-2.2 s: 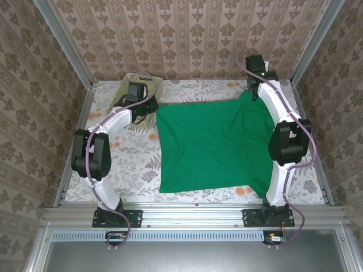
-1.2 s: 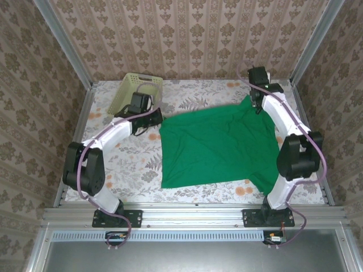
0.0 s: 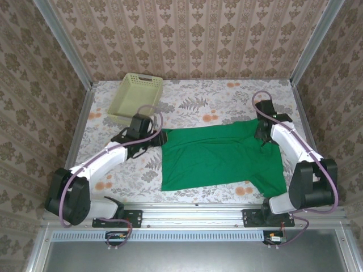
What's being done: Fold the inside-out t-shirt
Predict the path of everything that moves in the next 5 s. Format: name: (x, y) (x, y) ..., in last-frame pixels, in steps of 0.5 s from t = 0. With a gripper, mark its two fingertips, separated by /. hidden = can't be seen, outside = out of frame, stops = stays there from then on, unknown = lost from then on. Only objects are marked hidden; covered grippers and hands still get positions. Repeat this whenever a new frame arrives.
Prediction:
green t-shirt: (223, 155) (223, 155) (225, 154) (226, 141) (227, 139) (227, 139) (227, 139) (225, 138) (220, 139) (218, 138) (217, 137)
robot's left gripper: (157, 138)/(165, 137) (167, 133)/(174, 131) (163, 133)/(171, 130) (163, 110)/(172, 108) (175, 107)/(188, 107) (160, 168)/(173, 170) (164, 167)/(170, 167) (159, 157)/(159, 157) (151, 156)/(151, 156) stops
robot's right gripper: (263, 135)/(277, 139) (252, 121)/(264, 127) (262, 124)/(271, 131) (263, 106)/(271, 113) (267, 109)/(279, 119) (266, 150)/(281, 161) (266, 161)/(280, 173) (260, 163)/(274, 173) (256, 173)/(268, 184) (251, 175)/(259, 182) (241, 158)/(249, 165)

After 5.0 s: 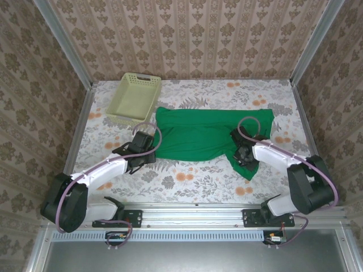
green t-shirt: (217, 137) (216, 137) (216, 137) (216, 140) (214, 137) (214, 131) (214, 129) stops
robot's left gripper: (149, 155)/(149, 155) (148, 155)/(148, 155) (148, 155)/(148, 155) (155, 160)/(155, 160) (151, 153)/(151, 153) (154, 129)/(154, 129) (152, 127)/(152, 127) (151, 125)/(161, 122) (165, 134)/(176, 132) (161, 137)/(171, 135) (161, 137)/(171, 135)
robot's right gripper: (240, 158)/(249, 165) (248, 172)/(257, 179) (248, 177)/(249, 179) (269, 170)/(269, 170) (269, 145)/(269, 146) (265, 112)/(265, 113) (259, 104)/(259, 104) (256, 107)/(264, 112) (262, 135)/(270, 142) (267, 138)/(268, 138) (279, 133)/(280, 133)

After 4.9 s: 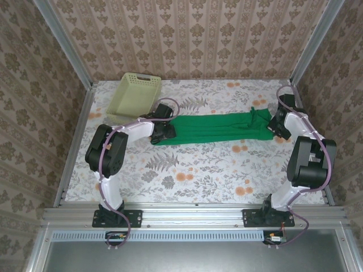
green t-shirt: (213, 128) (213, 130) (213, 130) (213, 130) (212, 131) (212, 131) (213, 131) (218, 134) (215, 136) stops
robot's right gripper: (278, 133)/(279, 133) (264, 131)/(278, 139) (257, 140)/(273, 147) (266, 134)/(281, 142) (262, 152)/(270, 156) (266, 146)/(267, 147) (277, 145)/(277, 145) (287, 144)/(292, 146) (266, 130)/(279, 137) (244, 127)/(257, 134) (260, 123)/(278, 133)

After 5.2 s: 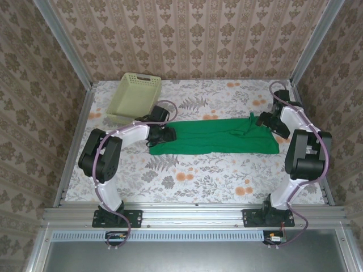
green t-shirt: (215, 137) (214, 136) (218, 140) (224, 146) (218, 147) (209, 149) (206, 149) (205, 150) (205, 150) (203, 155) (202, 158)
robot's left gripper: (161, 140)/(172, 138) (160, 141)/(172, 139) (161, 143)/(173, 141) (175, 148)/(187, 146) (169, 153)/(178, 150) (179, 155)/(183, 154) (177, 156)/(181, 155) (171, 148)/(181, 147) (187, 147)/(197, 149) (169, 158)/(172, 157) (170, 137)/(177, 136)
robot's right gripper: (262, 126)/(280, 135) (256, 134)/(272, 141) (259, 133)/(260, 134) (275, 118)/(276, 118) (221, 129)/(222, 129) (198, 139)/(199, 139) (185, 141)/(191, 142) (210, 126)/(222, 129) (212, 133)/(223, 135) (227, 152)/(234, 154) (218, 162)/(228, 164)

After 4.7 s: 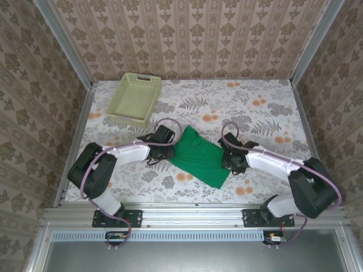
green t-shirt: (202, 158) (203, 157) (204, 157) (204, 156) (204, 156) (203, 156) (202, 154) (202, 151) (201, 148) (201, 149) (209, 143)
robot's left gripper: (168, 153)/(170, 153) (161, 137)/(173, 136) (169, 154)/(179, 152) (171, 153)/(177, 151) (174, 152)/(178, 151) (184, 145)/(185, 145) (179, 120)/(179, 120) (180, 123)/(180, 123) (184, 150)/(185, 150) (181, 148)/(185, 149) (171, 143)/(182, 144)
robot's right gripper: (226, 164)/(233, 166) (212, 139)/(224, 142) (199, 136)/(212, 134) (201, 140)/(208, 140) (204, 152)/(205, 152) (206, 145)/(208, 145) (211, 121)/(212, 121) (208, 117)/(209, 117) (215, 148)/(216, 149) (212, 147)/(219, 149) (208, 143)/(226, 144)

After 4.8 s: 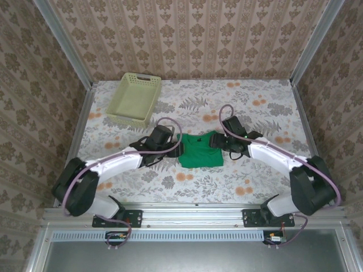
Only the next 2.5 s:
green t-shirt: (201, 150) (221, 132) (241, 115) (252, 107) (256, 105) (259, 104)
robot's left gripper: (170, 148)/(181, 148) (147, 146)/(160, 143) (128, 146)/(143, 140) (115, 143)/(134, 135) (107, 131)/(127, 129) (109, 133)/(128, 133)
robot's right gripper: (213, 142)/(227, 145) (193, 155)/(212, 153) (227, 122)/(244, 122) (254, 110)/(272, 109) (249, 130)/(269, 131) (241, 126)/(260, 125)

